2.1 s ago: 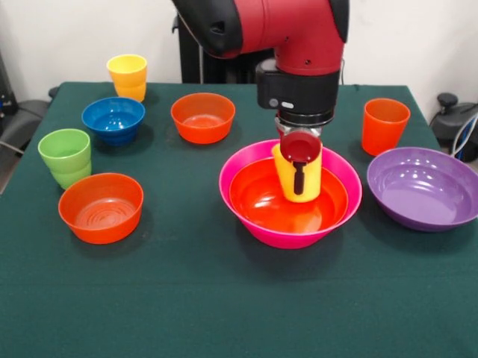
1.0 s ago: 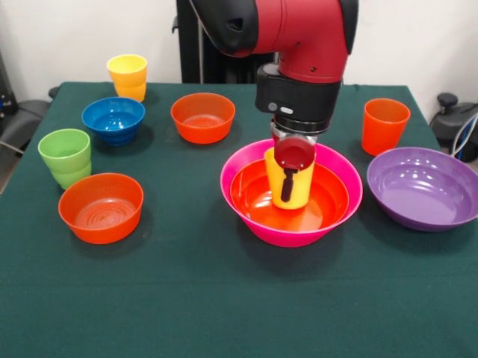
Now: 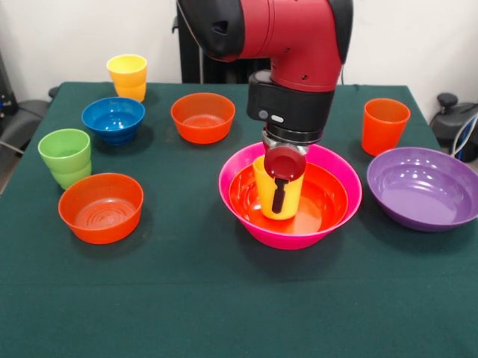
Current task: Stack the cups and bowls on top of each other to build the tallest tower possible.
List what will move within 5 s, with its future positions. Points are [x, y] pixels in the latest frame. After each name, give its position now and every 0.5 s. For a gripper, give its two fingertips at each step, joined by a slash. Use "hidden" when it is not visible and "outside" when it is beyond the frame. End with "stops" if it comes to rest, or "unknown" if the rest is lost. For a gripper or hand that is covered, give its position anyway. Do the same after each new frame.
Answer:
robot gripper: [276, 212]/[282, 189] [278, 214]/[284, 190] [276, 224]/[285, 196] [276, 224]/[285, 196] [268, 218]/[279, 192] [249, 202]/[263, 180] [236, 188]/[252, 168] [234, 177]/[252, 155] [199, 162]/[221, 142] [148, 154]/[173, 133] [132, 155]/[154, 134]

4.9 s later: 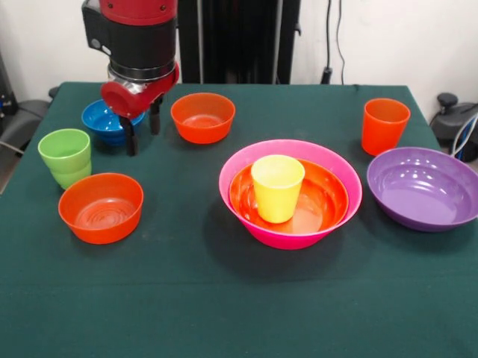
robot gripper: [132, 154]/[155, 133] [131, 154]/[152, 133] [145, 145]/[161, 124] [157, 141]/[169, 119] [173, 155]/[183, 133] [182, 159]/[191, 136] [190, 153]/[200, 131] [194, 147]/[204, 125] [192, 145]/[203, 123] [187, 145]/[197, 124] [186, 143]/[194, 121]

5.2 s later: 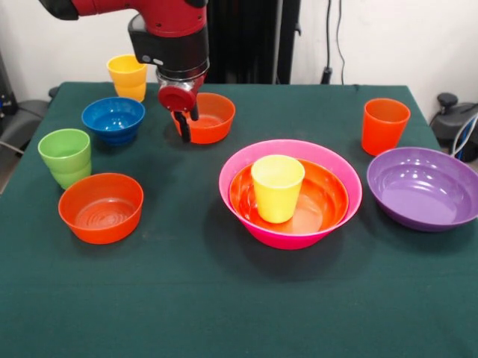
robot gripper: [187, 142]/[195, 119] [183, 140]/[191, 117] [178, 138]/[187, 116] [159, 130]/[170, 108] [143, 127]/[150, 104] [136, 130]/[139, 107] [133, 136]/[134, 113] [129, 142]/[128, 118] [123, 144]/[121, 119] [105, 147]/[103, 122] [99, 148]/[98, 123]

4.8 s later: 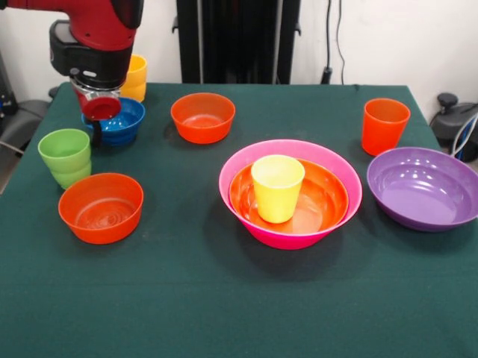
small blue bowl: [114, 120] [114, 120] [114, 120] [113, 122] [117, 123] [131, 116] [131, 116] [131, 118] [136, 111] [152, 108] [190, 102]
robot gripper: [96, 147]/[96, 122] [103, 148]/[102, 124] [131, 152]/[125, 128] [143, 154]/[135, 129] [146, 154]/[138, 130] [143, 145]/[140, 137] [143, 145]/[140, 137] [149, 137]/[146, 130] [152, 131]/[151, 123] [167, 127]/[167, 118] [203, 117]/[203, 107]

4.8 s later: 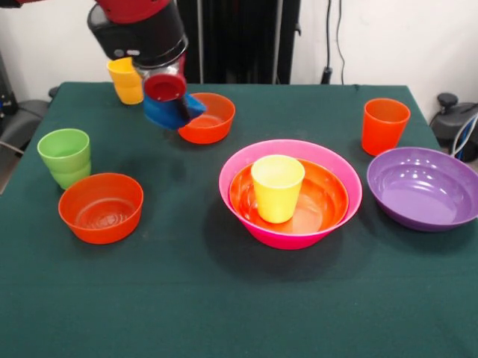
smooth yellow cup: [278, 188] [278, 188] [278, 188] [278, 188] [278, 188] [278, 188] [278, 188] [278, 188] [287, 190] [290, 190] [287, 188]
small blue bowl: [173, 105] [217, 98] [261, 98] [298, 125] [302, 140] [303, 143] [297, 146] [292, 149] [308, 158] [320, 163] [323, 163]
robot gripper: [187, 122]/[187, 113] [228, 111]/[227, 99] [269, 109]/[268, 93] [303, 135]/[305, 118] [304, 151]/[308, 133] [304, 156]/[309, 138] [297, 161]/[302, 143] [291, 164]/[297, 147] [300, 179]/[306, 163] [308, 189]/[314, 173] [313, 189]/[319, 174]

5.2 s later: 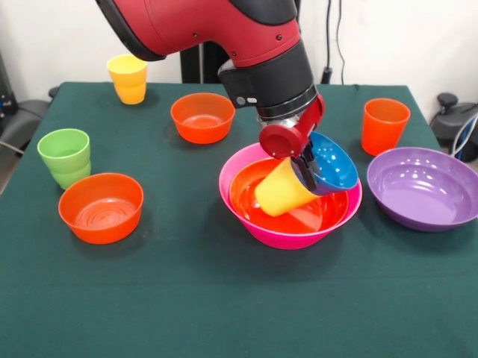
smooth yellow cup: [286, 187] [281, 187] [265, 190] [265, 189] [265, 189] [266, 189] [264, 187] stops
small blue bowl: [323, 163] [317, 163] [298, 169] [287, 169] [283, 166] [283, 163] [281, 160] [277, 160] [262, 161] stops
robot gripper: [313, 189]/[319, 174] [307, 189]/[313, 173] [294, 187]/[298, 170] [287, 184]/[292, 167] [277, 185]/[283, 168] [261, 189]/[270, 175] [252, 187]/[264, 175] [245, 186]/[257, 175] [226, 187]/[238, 178] [223, 190]/[235, 181] [229, 190]/[240, 181]

